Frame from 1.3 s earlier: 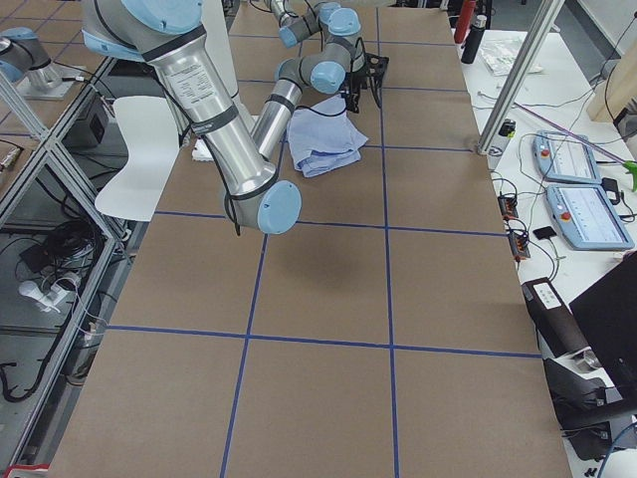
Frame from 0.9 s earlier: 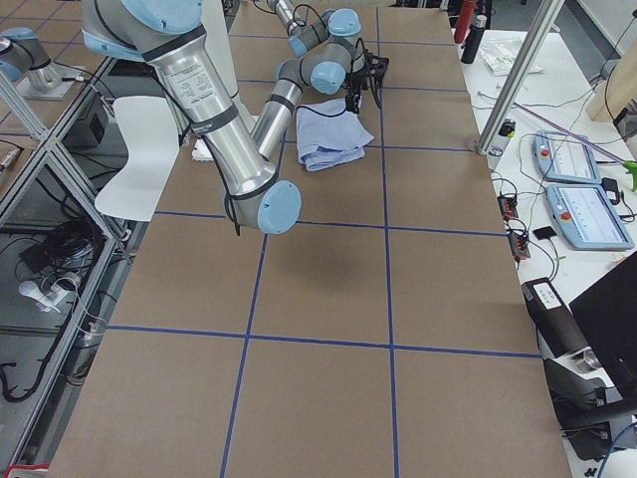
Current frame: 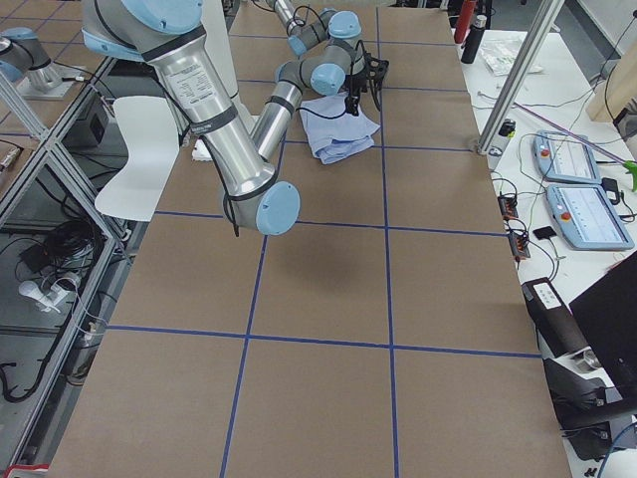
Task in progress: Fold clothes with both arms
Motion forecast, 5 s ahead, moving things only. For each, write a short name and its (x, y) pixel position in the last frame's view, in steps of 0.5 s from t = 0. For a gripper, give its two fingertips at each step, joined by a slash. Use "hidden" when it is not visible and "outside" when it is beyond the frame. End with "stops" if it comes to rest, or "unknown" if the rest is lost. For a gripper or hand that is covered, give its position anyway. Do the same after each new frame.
robot's left gripper: (352, 94)/(352, 96) (367, 69)/(365, 82) (394, 18)/(390, 31) outside outside outside outside outside stops
robot's right gripper: (364, 94)/(356, 116) (370, 98)/(362, 120) (386, 120)/(385, 141) (390, 173)/(397, 196) (374, 223)/(376, 254) (362, 252)/(359, 285) (352, 280)/(347, 313) (342, 292)/(337, 326) (335, 299)/(330, 333) stops

